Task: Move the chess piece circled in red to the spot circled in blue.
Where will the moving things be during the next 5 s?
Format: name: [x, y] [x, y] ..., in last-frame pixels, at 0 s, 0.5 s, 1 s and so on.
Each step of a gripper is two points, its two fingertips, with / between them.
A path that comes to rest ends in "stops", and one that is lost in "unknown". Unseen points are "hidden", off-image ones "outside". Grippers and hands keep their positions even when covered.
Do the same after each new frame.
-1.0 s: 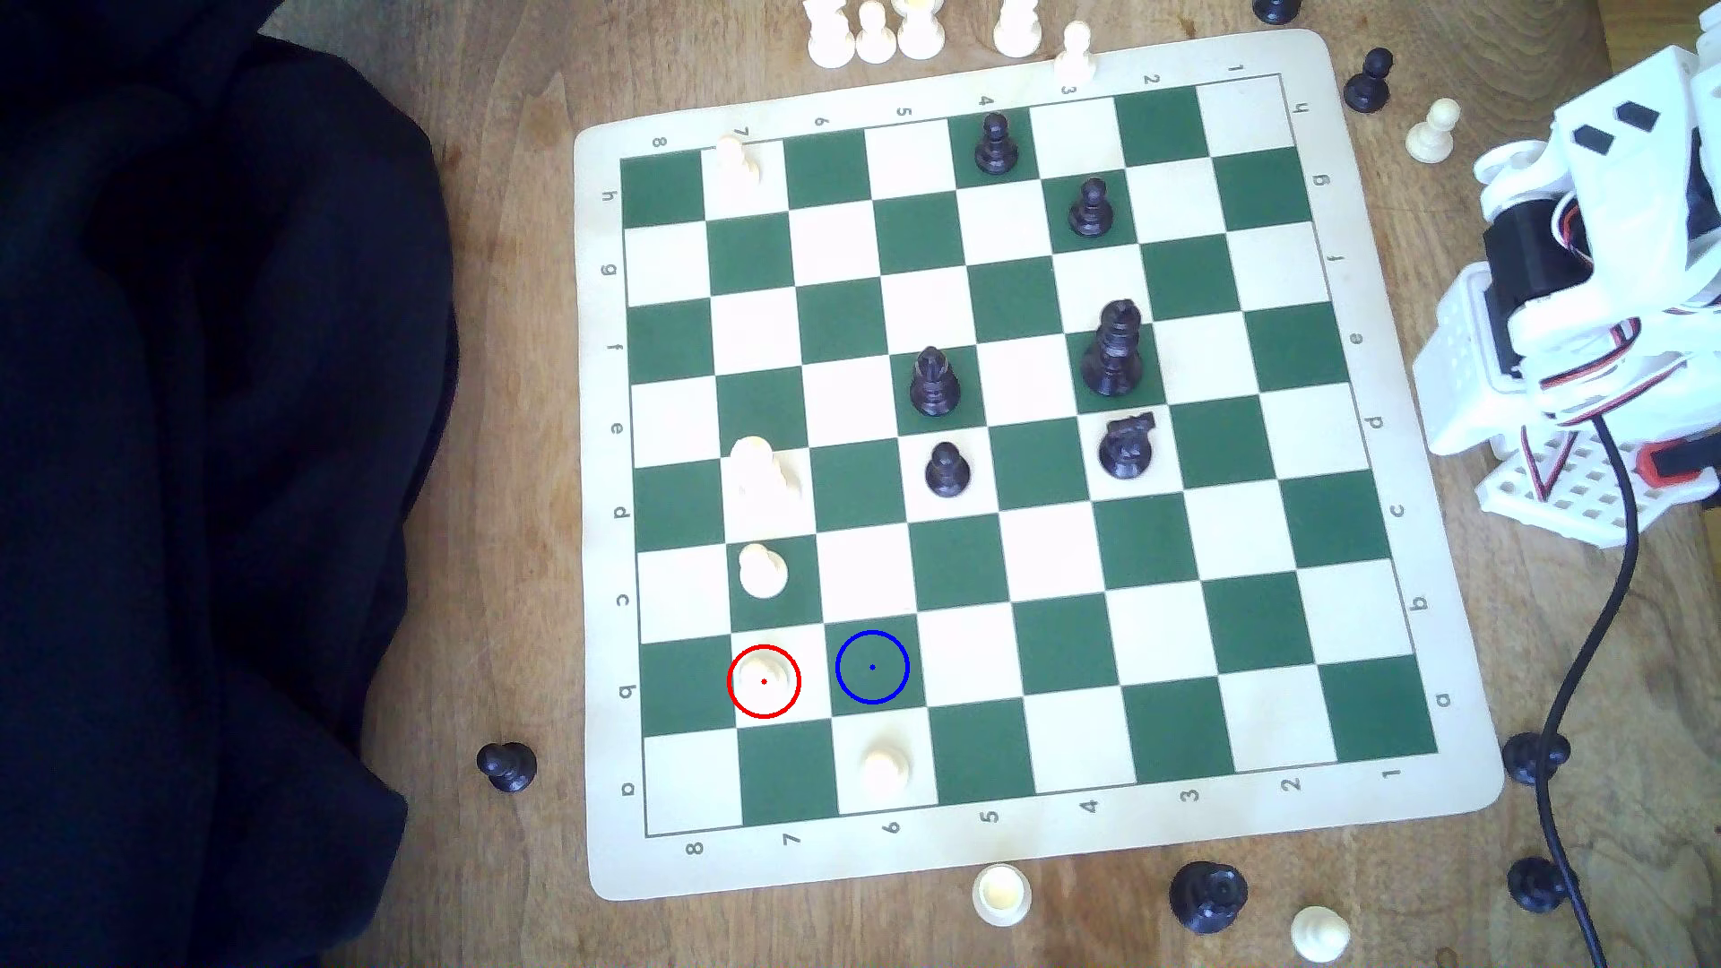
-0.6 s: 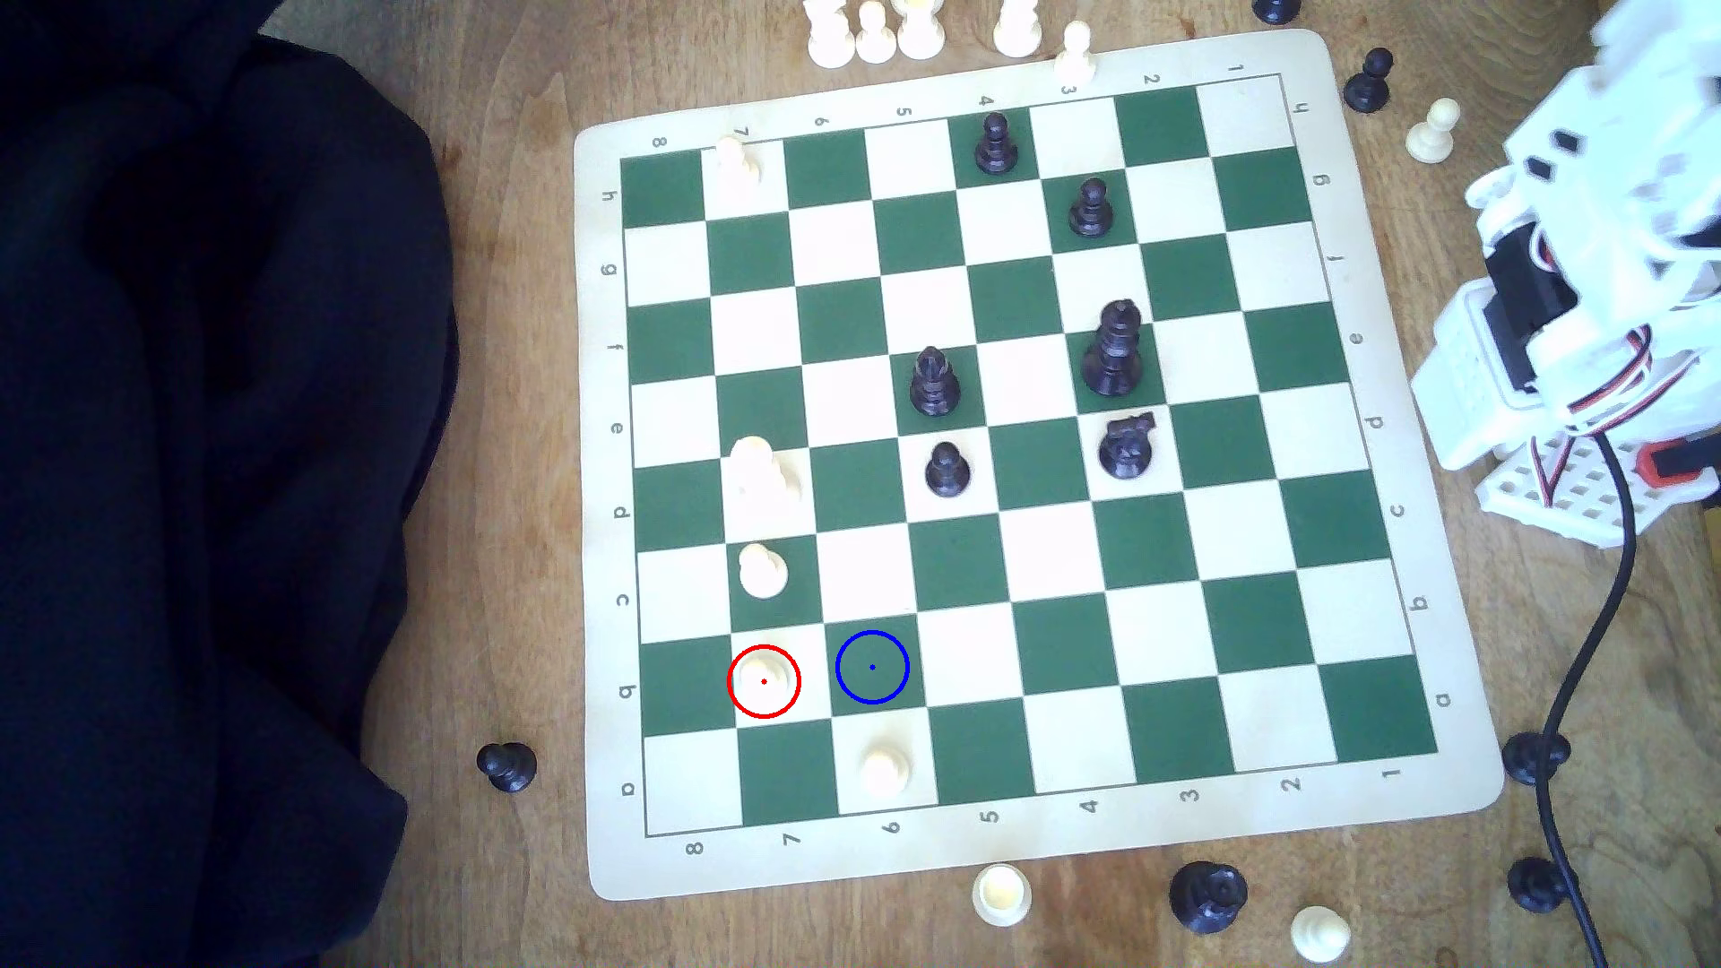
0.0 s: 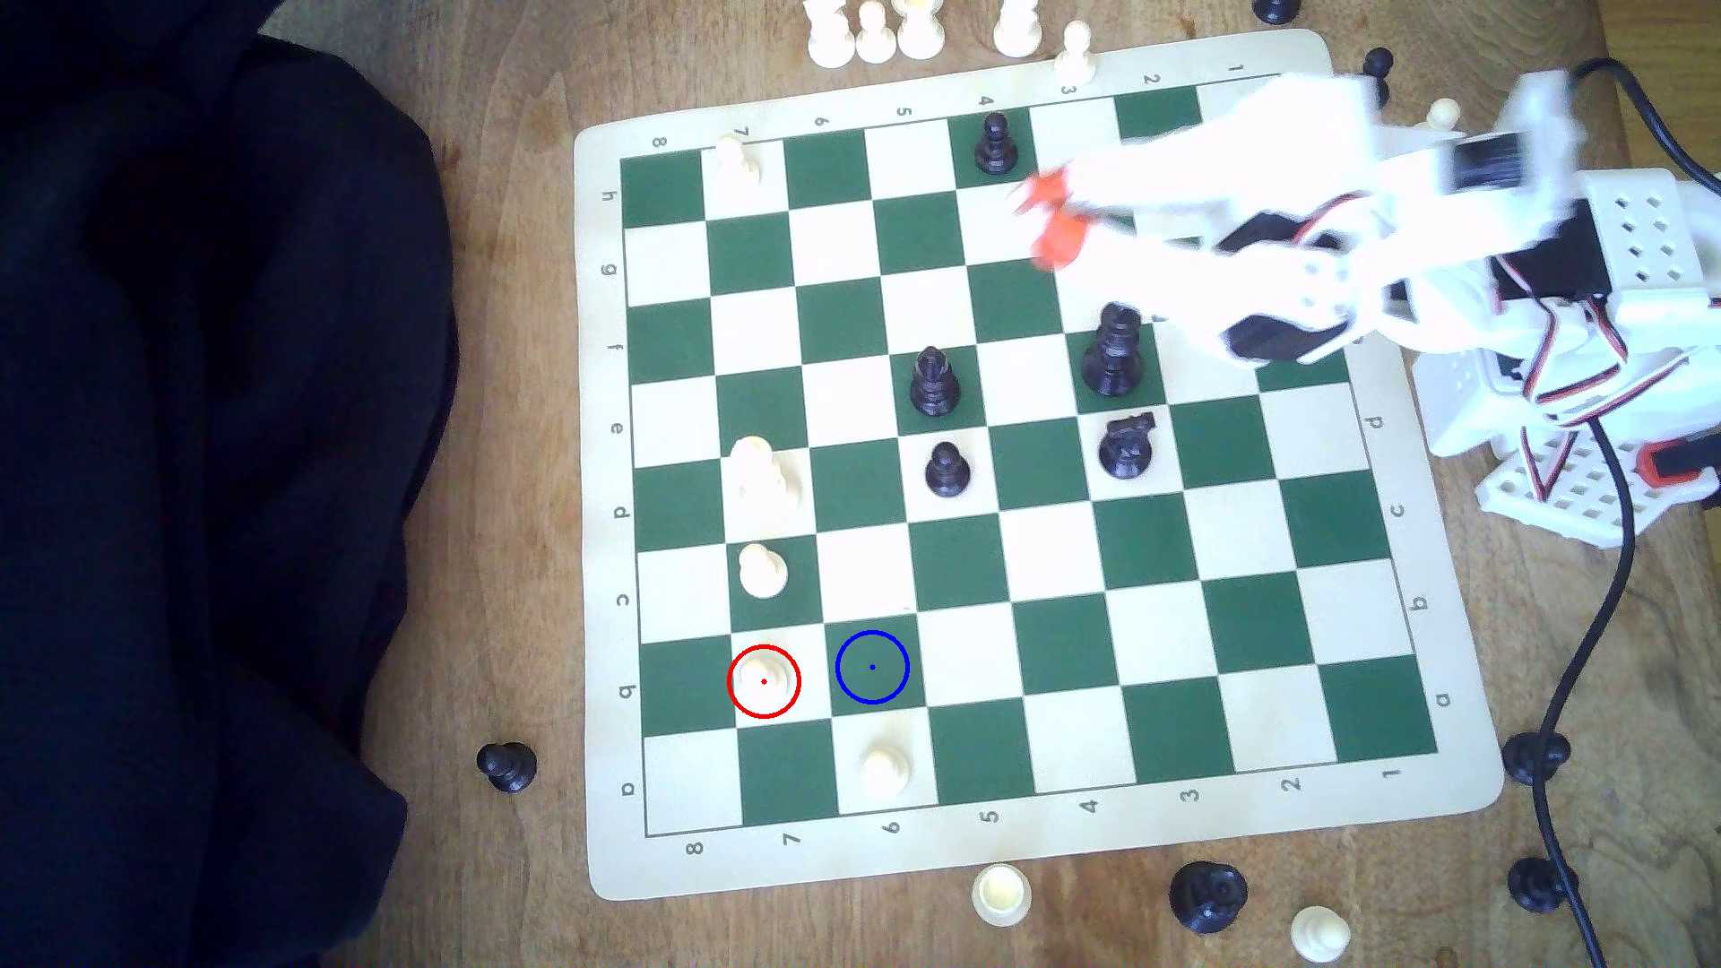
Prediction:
white pawn: [766, 675] [766, 675] [766, 675] [766, 675] [766, 675] [766, 675] [766, 675] [766, 675] [766, 674] [784, 674] [836, 678]
gripper: [1044, 241]/[1044, 240] [1051, 371]/[1051, 371] [996, 496]/[996, 496] [964, 594]/[949, 567] [815, 621]/[801, 587] [826, 676]/[809, 642] [793, 702]/[776, 668] [758, 692]/[742, 658] [745, 699]/[730, 665] [747, 698]/[740, 683] [811, 708]/[803, 693]

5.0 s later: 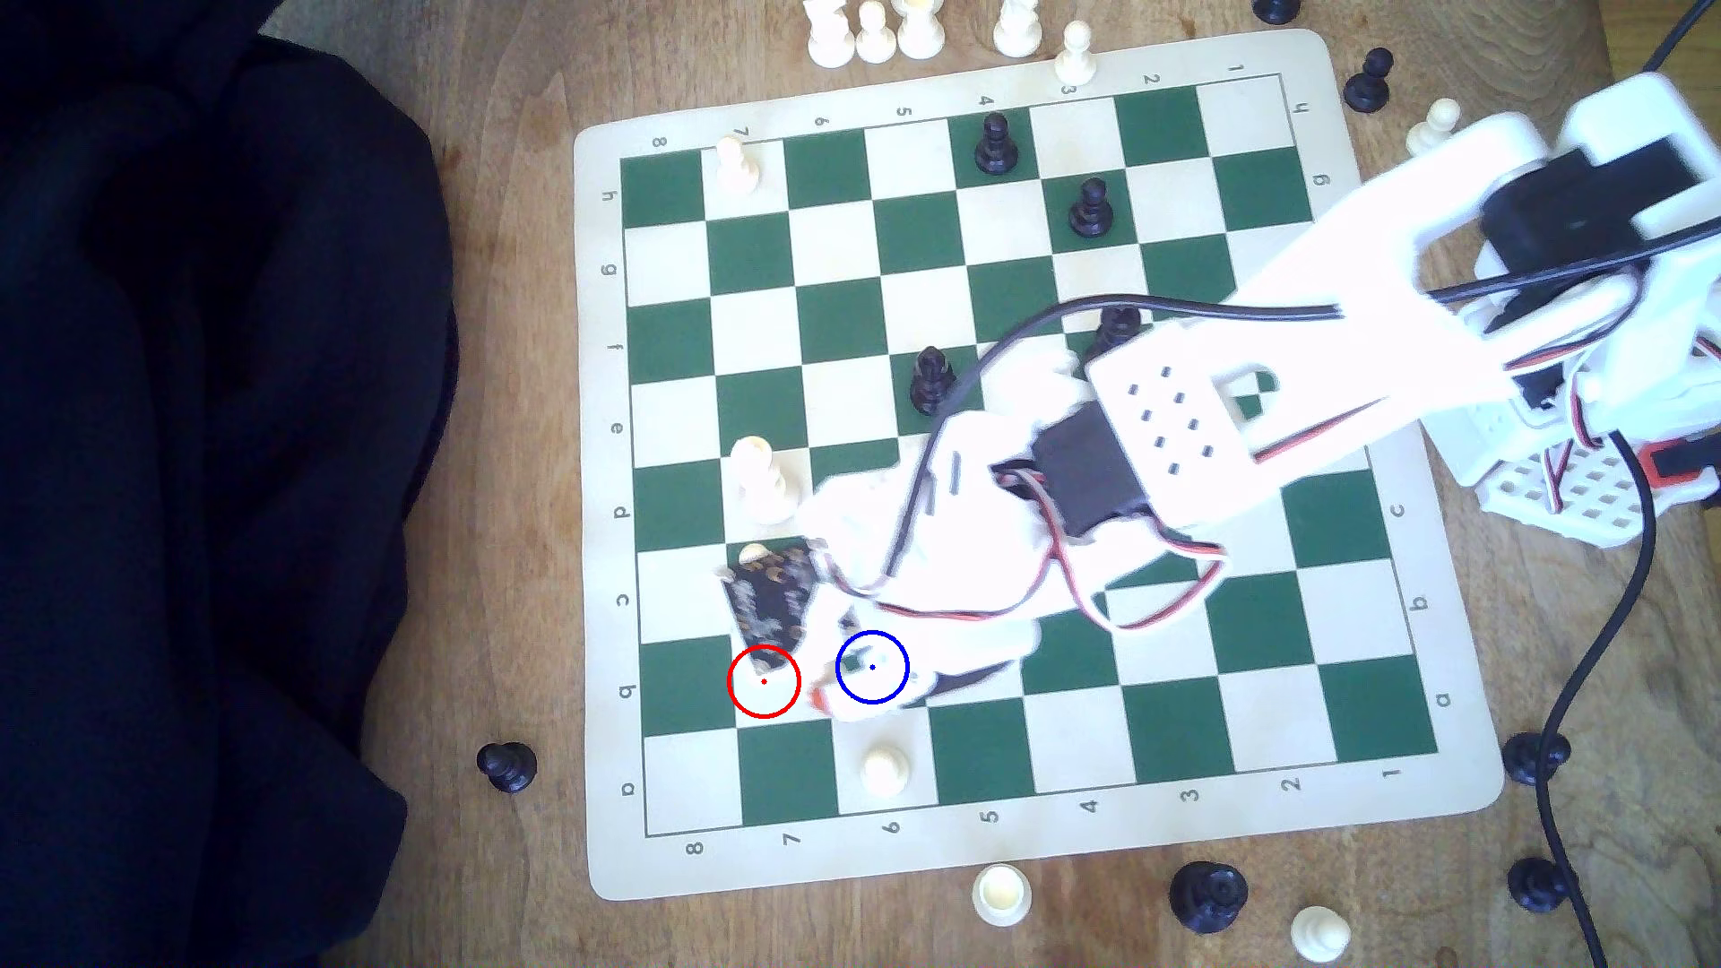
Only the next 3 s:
white pawn: [836, 678] [869, 659] stops
gripper: [811, 708]/[803, 693] [842, 686]/[835, 672] [845, 677]/[837, 662] [867, 692]/[860, 678] [886, 687]/[869, 657] [909, 653]/[882, 604] [1100, 510]/[1069, 455]

